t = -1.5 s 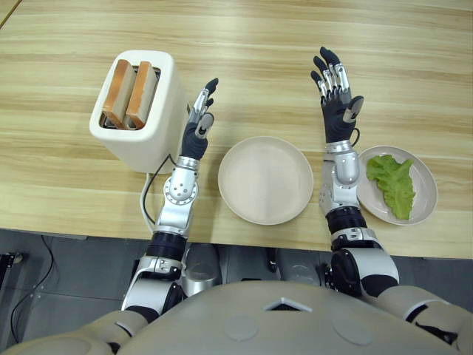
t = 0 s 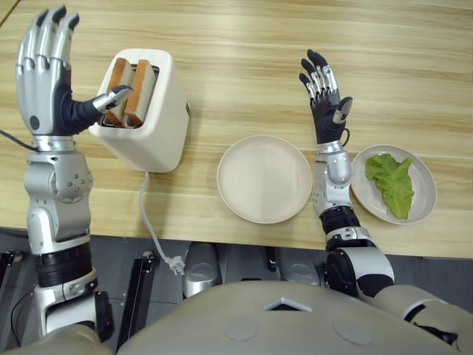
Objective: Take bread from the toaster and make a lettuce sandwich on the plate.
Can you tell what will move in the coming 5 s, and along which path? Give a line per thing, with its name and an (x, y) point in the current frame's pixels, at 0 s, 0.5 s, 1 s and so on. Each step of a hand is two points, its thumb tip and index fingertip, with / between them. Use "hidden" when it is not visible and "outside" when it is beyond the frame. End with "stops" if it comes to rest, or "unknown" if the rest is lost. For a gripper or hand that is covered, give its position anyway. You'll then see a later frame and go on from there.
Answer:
slice of white bread: (125, 101) (123, 99) (121, 96) (120, 95) (120, 94) (123, 94) (120, 83) (105, 46) (212, 79) (269, 159) (271, 164)
slice of white bread: (146, 101) (146, 101) (146, 101) (146, 101) (146, 101) (147, 99) (149, 98) (149, 98) hidden (155, 97) (155, 96)
left robot hand: (130, 89)/(77, 16) (121, 95)/(89, 47) (112, 100)/(100, 78) (110, 101)/(103, 84) (117, 103)/(93, 76) (121, 106)/(105, 86) (115, 90)/(103, 74) (95, 33)/(76, 11) (194, 46)/(172, 37) (265, 136)/(253, 129) (263, 142)/(253, 136)
right robot hand: (349, 99)/(310, 51) (349, 99)/(310, 51) (350, 100)/(310, 50) (347, 101)/(308, 51) (345, 101)/(307, 51) (345, 103)/(307, 53) (343, 105)/(306, 53) (341, 106)/(306, 55) (417, 81)/(397, 18) (470, 89)/(469, 30) (459, 95)/(457, 34)

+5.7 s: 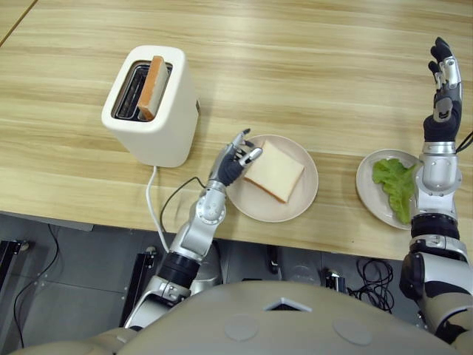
green lettuce leaf: (398, 186) (400, 188) (399, 186) (400, 184) (405, 183) (400, 171) (369, 131) (292, 138) (278, 158) (276, 170) (268, 168)
left robot hand: (261, 150)/(253, 145) (242, 146)/(228, 118) (222, 127)/(214, 89) (221, 133)/(211, 100) (225, 137)/(214, 108) (227, 138)/(215, 109) (230, 134)/(219, 107) (232, 128)/(222, 102) (230, 128)/(220, 102) (227, 129)/(217, 105) (224, 129)/(214, 105)
right robot hand: (443, 104)/(440, 39) (448, 106)/(446, 41) (403, 169)/(426, 126) (393, 191)/(408, 159) (398, 188)/(399, 175) (395, 174)/(394, 163) (370, 134)/(367, 122) (291, 145)/(284, 133) (279, 167)/(269, 157) (280, 191)/(265, 169) (284, 193)/(260, 149)

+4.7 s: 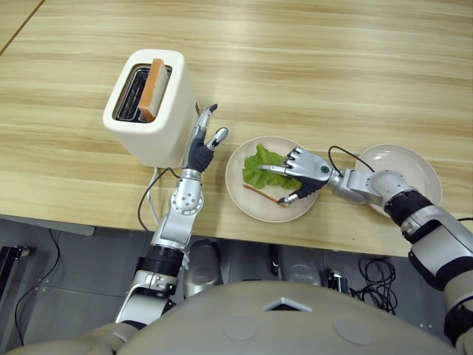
left robot hand: (226, 130)/(217, 106) (222, 128)/(212, 104) (220, 125)/(211, 100) (222, 125)/(212, 101) (222, 126)/(213, 102) (222, 126)/(212, 102) (222, 124)/(212, 101) (222, 125)/(212, 102) (222, 126)/(211, 103) (222, 123)/(209, 90) (214, 103)/(182, 29)
right robot hand: (279, 202)/(259, 167) (287, 187)/(261, 137) (279, 183)/(259, 132) (273, 179)/(261, 148) (270, 174)/(263, 158) (273, 171)/(267, 161) (278, 174)/(272, 166) (278, 182)/(271, 173) (279, 198)/(267, 168) (285, 189)/(271, 134) (309, 142)/(313, 74)

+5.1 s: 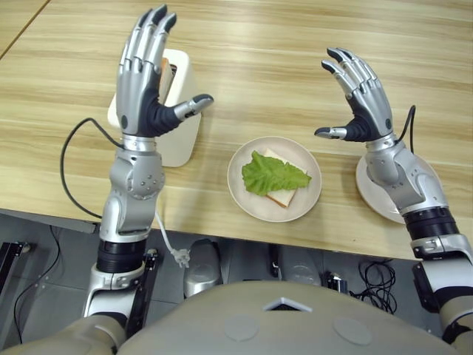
slice of white bread: (161, 96) (161, 96) (161, 96) (159, 95) (156, 83) (153, 43) (214, 57) (271, 143) (280, 171) (282, 173) (287, 175)
left robot hand: (212, 98)/(175, 16) (176, 106)/(133, 58) (173, 117)/(141, 84) (153, 104)/(140, 92) (148, 88)/(135, 76) (129, 28)/(112, 17) (180, 30)/(166, 26) (258, 111)/(256, 103) (278, 138)/(277, 131) (282, 141)/(281, 135) (281, 146)/(281, 139)
right robot hand: (315, 133)/(322, 63) (311, 135)/(318, 66) (310, 137)/(317, 70) (309, 141)/(315, 75) (307, 141)/(313, 76) (308, 138)/(315, 72) (322, 139)/(329, 64) (335, 169)/(324, 85) (318, 208)/(287, 140) (301, 233)/(263, 179) (295, 230)/(262, 184)

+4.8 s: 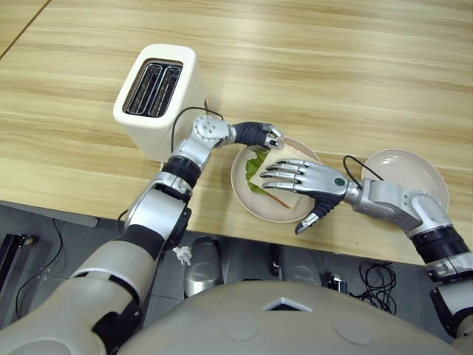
slice of white bread: (281, 179) (284, 179) (284, 178) (285, 177) (285, 177) (286, 177) (286, 177) (287, 171) (290, 141) (293, 122) (297, 116)
slice of white bread: (286, 175) (287, 175) (289, 173) (291, 172) (292, 171) (293, 173) (293, 174) (294, 168) (298, 138) (300, 118) (303, 113)
green lettuce leaf: (276, 175) (275, 175) (276, 173) (278, 171) (279, 170) (279, 170) (280, 171) (281, 165) (287, 135) (289, 116) (292, 110)
round beige plate: (278, 180) (279, 180) (280, 178) (281, 177) (281, 176) (281, 177) (282, 178) (283, 172) (288, 141) (290, 121) (293, 115)
left robot hand: (283, 145)/(282, 138) (279, 148)/(278, 139) (274, 119)/(275, 112) (269, 90)/(273, 85) (258, 101)/(263, 97) (238, 172)/(242, 168) (231, 209)/(236, 206) (236, 212)/(239, 209) (247, 171)/(250, 167) (253, 154)/(256, 150) (244, 139)/(253, 122)
right robot hand: (296, 232)/(262, 185) (292, 226)/(262, 183) (294, 214)/(264, 169) (296, 202)/(267, 156) (308, 197)/(285, 159) (333, 200)/(324, 187) (336, 217)/(331, 215) (321, 231)/(315, 230) (306, 196)/(301, 193) (308, 172)/(304, 170) (321, 157)/(293, 147)

